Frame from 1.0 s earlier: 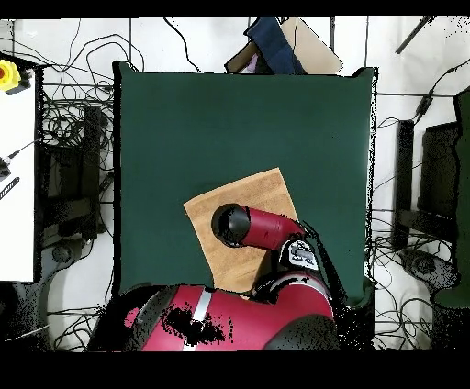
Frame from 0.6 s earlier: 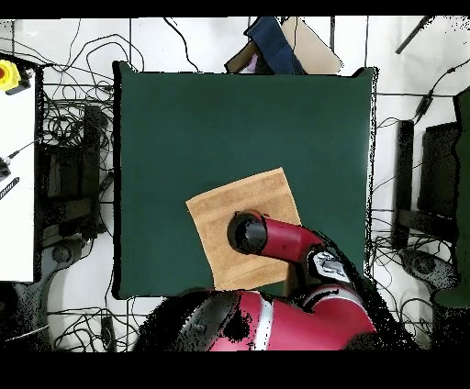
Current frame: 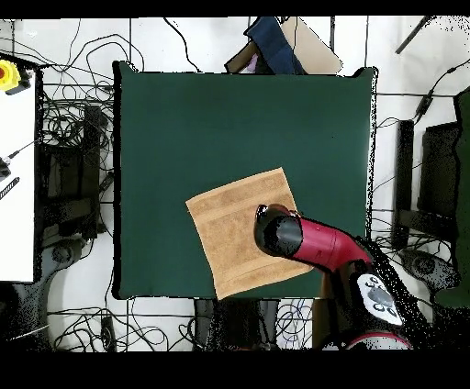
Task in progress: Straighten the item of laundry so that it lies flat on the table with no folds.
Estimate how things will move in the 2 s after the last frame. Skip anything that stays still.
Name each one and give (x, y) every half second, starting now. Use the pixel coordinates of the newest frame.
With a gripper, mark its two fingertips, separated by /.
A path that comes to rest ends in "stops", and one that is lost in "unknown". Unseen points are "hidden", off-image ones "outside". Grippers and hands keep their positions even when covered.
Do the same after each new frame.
orange towel: (250, 234) (250, 234) (250, 233) (251, 228) (253, 225)
gripper: (270, 211)/(283, 213) (253, 198)/(266, 198) (245, 185)/(257, 184) (247, 184)/(260, 183) (259, 172)/(272, 171)

